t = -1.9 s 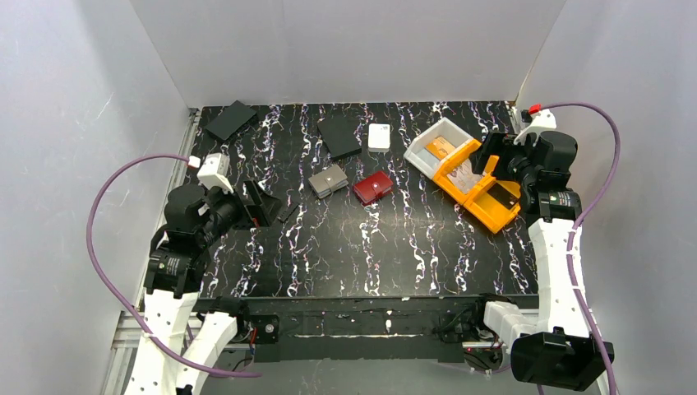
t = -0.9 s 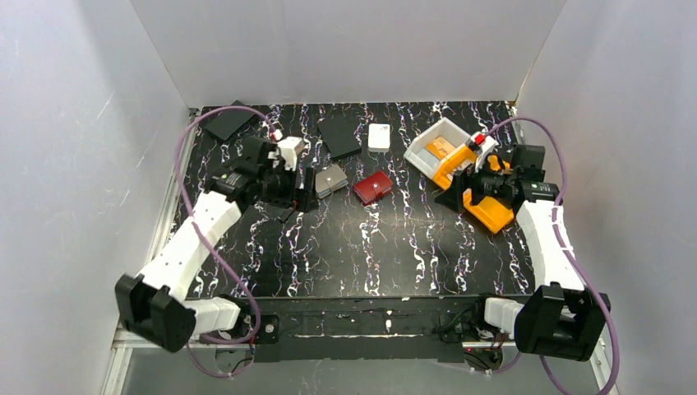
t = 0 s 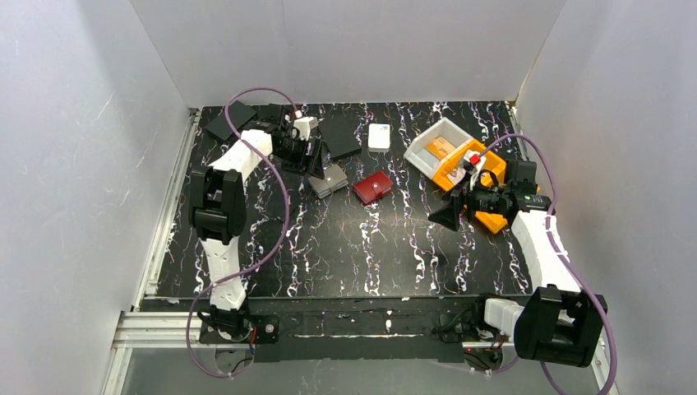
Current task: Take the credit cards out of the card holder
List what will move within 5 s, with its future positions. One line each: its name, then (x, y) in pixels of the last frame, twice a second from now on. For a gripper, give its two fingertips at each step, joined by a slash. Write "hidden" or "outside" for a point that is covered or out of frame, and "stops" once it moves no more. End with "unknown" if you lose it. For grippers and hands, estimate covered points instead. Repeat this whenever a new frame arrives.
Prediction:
grey card holder: (328, 181) (329, 182) (331, 184) (332, 187) (334, 201) (339, 237) (343, 242) (346, 247) (348, 250) stops
robot's left gripper: (306, 174)/(324, 177) (312, 181)/(324, 182) (314, 186)/(324, 185) (319, 191)/(324, 190) (319, 204)/(323, 203) (328, 243)/(331, 242) (333, 246)/(336, 246) stops
robot's right gripper: (428, 216)/(441, 197) (428, 216)/(440, 198) (428, 216)/(440, 198) (428, 216)/(440, 198) (399, 240)/(401, 213) (357, 249)/(352, 225) (351, 250)/(347, 232) (352, 245)/(350, 241) (355, 251)/(355, 251) (362, 261)/(358, 249) (352, 256)/(348, 247)

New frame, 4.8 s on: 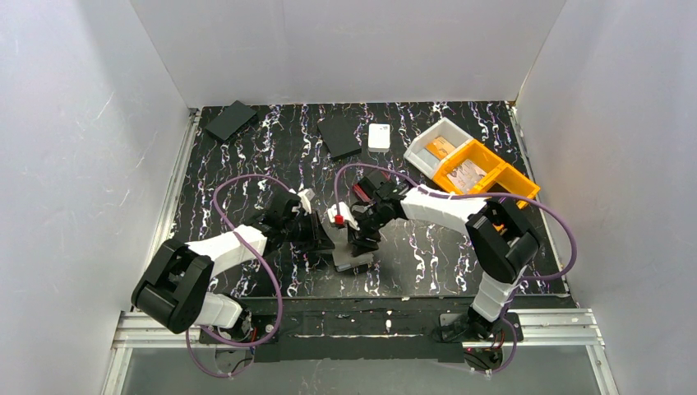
grey card holder: (350, 252) (350, 254) (350, 256) (351, 259) (372, 273) (380, 272) (380, 271) (378, 270) (372, 267) stops
robot's left gripper: (332, 246)/(334, 246) (332, 248)/(333, 247) (330, 249)/(331, 248) (326, 244)/(327, 243) (331, 242)/(352, 243) (348, 260)/(375, 268) (355, 265)/(385, 273) (358, 263)/(388, 269) (361, 265)/(370, 266) (347, 270)/(356, 269) (327, 253)/(342, 253)
robot's right gripper: (353, 256)/(348, 243) (352, 260)/(348, 251) (350, 257)/(350, 257) (359, 267)/(359, 267) (394, 273)/(394, 273) (399, 264)/(399, 264) (397, 259)/(397, 259) (395, 259)/(395, 259) (397, 256)/(397, 256) (402, 248)/(402, 248) (402, 248)/(405, 232)

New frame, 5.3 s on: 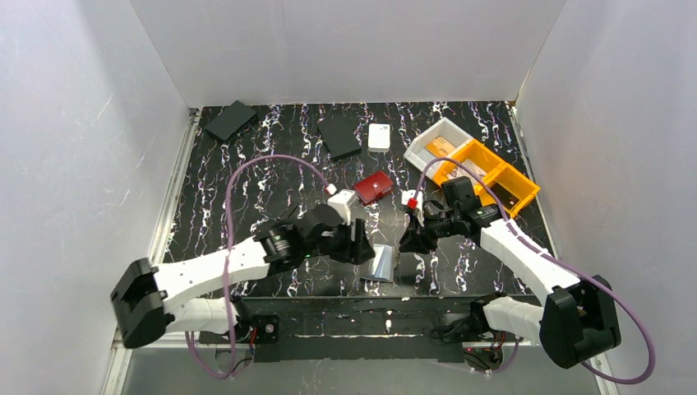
robot's left gripper: (358, 248)/(374, 253) (354, 258)/(382, 269) (358, 265)/(378, 272) (355, 270)/(359, 270) (361, 268)/(363, 268) stops
robot's right gripper: (398, 249)/(399, 243) (397, 247)/(397, 243) (396, 246)/(397, 242) (394, 250)/(394, 246) (381, 255)/(384, 251) (379, 256)/(385, 251) (380, 246)/(385, 243) (377, 248)/(382, 247) (378, 247)/(383, 246) (377, 250)/(382, 250) (376, 251)/(380, 251)

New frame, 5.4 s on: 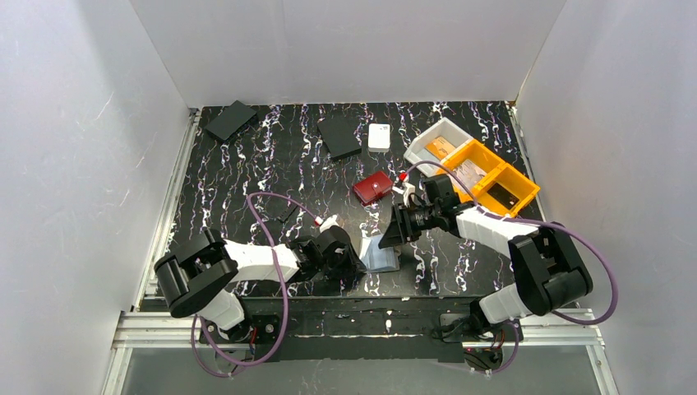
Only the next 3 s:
robot's right gripper: (378, 245)/(384, 243) (380, 249)/(386, 248) (381, 249)/(387, 248) (380, 249)/(387, 249) (377, 246)/(383, 249) (372, 248)/(378, 251) (358, 251)/(365, 251)

